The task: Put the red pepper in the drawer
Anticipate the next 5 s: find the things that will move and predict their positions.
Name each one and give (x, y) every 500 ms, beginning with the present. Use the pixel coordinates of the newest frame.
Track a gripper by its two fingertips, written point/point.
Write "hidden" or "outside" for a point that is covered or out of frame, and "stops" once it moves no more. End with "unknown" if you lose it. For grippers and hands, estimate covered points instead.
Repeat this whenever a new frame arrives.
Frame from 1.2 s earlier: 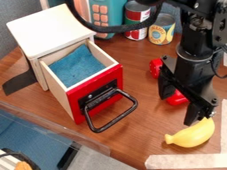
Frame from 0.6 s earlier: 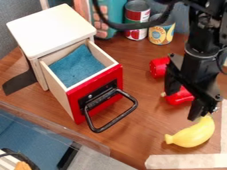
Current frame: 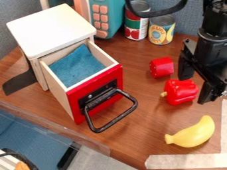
red bell pepper: (180, 92) (180, 92) (180, 92) (180, 92) (180, 92) (179, 88) (169, 78) (146, 69) (120, 62) (100, 59) (82, 54)
black robot gripper: (183, 79)/(202, 103) (184, 72)/(199, 96) (182, 70)/(196, 92) (179, 75)/(194, 96) (181, 81)/(194, 101) (181, 79)/(194, 98) (170, 67)/(186, 87) (146, 57)/(165, 76) (119, 51)/(140, 68) (98, 48)/(120, 62) (77, 44)/(100, 56)

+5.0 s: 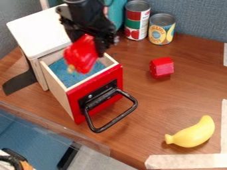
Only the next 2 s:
red bell pepper: (82, 54) (73, 56) (74, 63) (77, 66) (77, 67)
black robot gripper: (77, 44)/(100, 56) (66, 49)/(90, 56) (64, 57)/(89, 60) (65, 61)/(91, 60) (63, 61)/(92, 59)

